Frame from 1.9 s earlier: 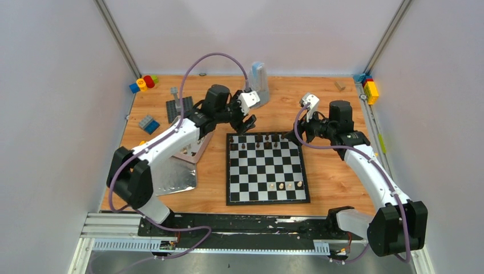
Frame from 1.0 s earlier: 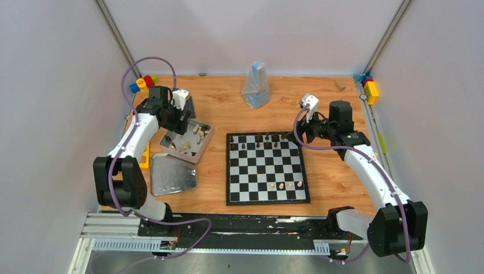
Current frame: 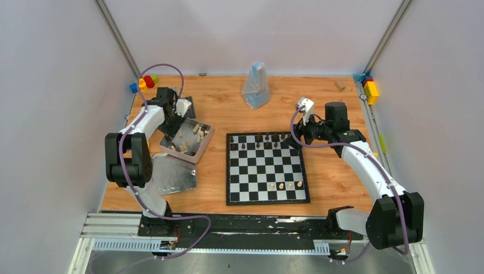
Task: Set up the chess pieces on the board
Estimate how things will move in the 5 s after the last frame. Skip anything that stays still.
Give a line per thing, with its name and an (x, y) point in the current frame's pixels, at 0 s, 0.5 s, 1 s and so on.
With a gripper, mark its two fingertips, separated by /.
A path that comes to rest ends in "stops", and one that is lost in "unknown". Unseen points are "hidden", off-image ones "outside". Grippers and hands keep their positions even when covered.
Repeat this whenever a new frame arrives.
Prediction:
robot's left gripper: (166, 133)/(173, 137) (166, 133)/(173, 137) (165, 125)/(173, 132) (172, 134)/(174, 142) (171, 137)/(171, 145) (170, 135)/(170, 139) (170, 135)/(170, 136) (178, 129)/(178, 130) (219, 123)/(219, 124) (246, 138)/(246, 139) (250, 145)/(250, 146)
robot's right gripper: (284, 141)/(292, 131) (284, 142)/(291, 131) (283, 142)/(291, 132) (283, 142)/(291, 132) (283, 143)/(291, 134) (283, 144)/(291, 134) (283, 145)/(291, 135) (284, 145)/(291, 135) (290, 138)/(299, 130) (313, 126)/(326, 121) (313, 126)/(326, 121)

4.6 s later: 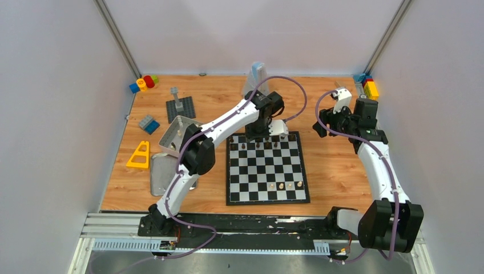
robot's left gripper: (249, 140)/(249, 142) (250, 145)/(250, 146) (252, 145)/(252, 146) (252, 145)/(252, 146) (252, 144)/(252, 147) (252, 144)/(253, 147) (252, 143)/(253, 149) (250, 132)/(252, 141) (188, 118)/(200, 130) (159, 126)/(171, 130) (170, 129)/(171, 129)
robot's right gripper: (313, 126)/(326, 121) (313, 126)/(325, 121) (312, 126)/(325, 121) (312, 126)/(325, 121) (312, 127)/(325, 122) (312, 127)/(324, 122) (312, 127)/(324, 122) (311, 127)/(324, 122) (307, 129)/(319, 124) stops

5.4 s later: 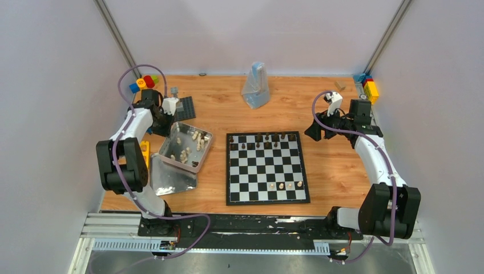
pink metal tin of chess pieces: (186, 147) (188, 163) stops
dark brown chess pawn: (171, 155) (173, 172) (174, 173) (175, 173) (175, 173) (175, 173) hidden hidden hidden (260, 159) (260, 160)
dark brown chess pawn: (207, 138) (211, 154) (212, 155) (212, 156) (212, 156) (212, 157) (212, 157) (212, 157) hidden hidden (212, 157)
robot's left gripper: (170, 137)/(170, 137) (172, 152)/(172, 152) (169, 149)/(175, 152) (175, 157)/(181, 163) (175, 167)/(180, 172) (177, 171)/(178, 172) (187, 156)/(187, 157) (234, 144)/(234, 144) (262, 155)/(262, 156) (261, 156)/(263, 162) (246, 138)/(250, 150)

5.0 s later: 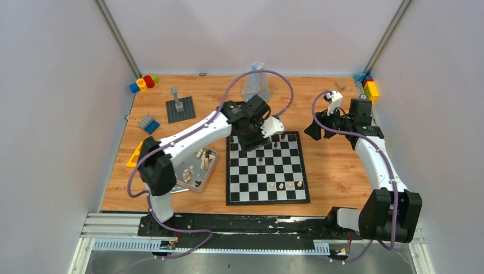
dark brown chess pawn: (260, 160) (260, 160) (260, 160) hidden hidden hidden hidden (284, 145) stops
robot's left gripper: (247, 138)/(251, 150) (191, 116)/(204, 129) (186, 112)/(200, 124) (187, 112)/(201, 125) stops
robot's right gripper: (305, 131)/(315, 125) (270, 150)/(277, 140) (258, 161)/(263, 151) (259, 159)/(260, 157) (272, 147)/(273, 145) (285, 148)/(287, 146) (285, 148)/(287, 147) (284, 147)/(285, 145) stops

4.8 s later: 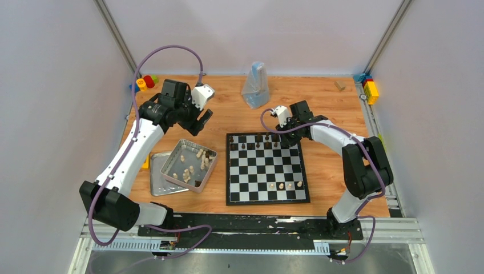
robot's left gripper: (189, 115)/(203, 128) (189, 116)/(203, 128) (187, 117)/(201, 130) (193, 140)/(203, 152) (204, 150)/(211, 158) (208, 159)/(210, 162) (198, 154)/(200, 156) (190, 152)/(197, 160) (200, 155)/(206, 163) (205, 154)/(209, 161) (206, 156)/(210, 163)
robot's right gripper: (284, 144)/(285, 142) (283, 145)/(287, 142) (283, 140)/(288, 136) (277, 135)/(282, 130) (278, 139)/(282, 134) (278, 141)/(282, 136) stops

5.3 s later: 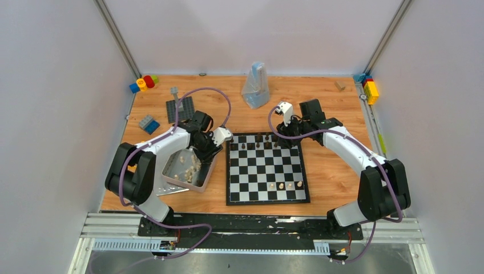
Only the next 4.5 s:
dark brown chess pawn: hidden (209, 158) (209, 158) hidden hidden hidden hidden (232, 144) (236, 144) (237, 143)
robot's left gripper: (206, 156)/(210, 162) (204, 158)/(206, 160) (203, 155)/(207, 162) (206, 159)/(208, 165) (204, 161)/(205, 163) (203, 155)/(204, 158) (210, 148)/(212, 151) (231, 143)/(232, 146) (236, 143)/(236, 145) (236, 143)/(236, 145)
robot's right gripper: (278, 144)/(282, 139) (278, 144)/(282, 139) (278, 144)/(282, 139) (278, 145)/(282, 140) (278, 146)/(282, 141) (276, 144)/(280, 140) (263, 137)/(265, 131) (247, 139)/(248, 132) (239, 145)/(239, 138) (237, 143)/(237, 140)

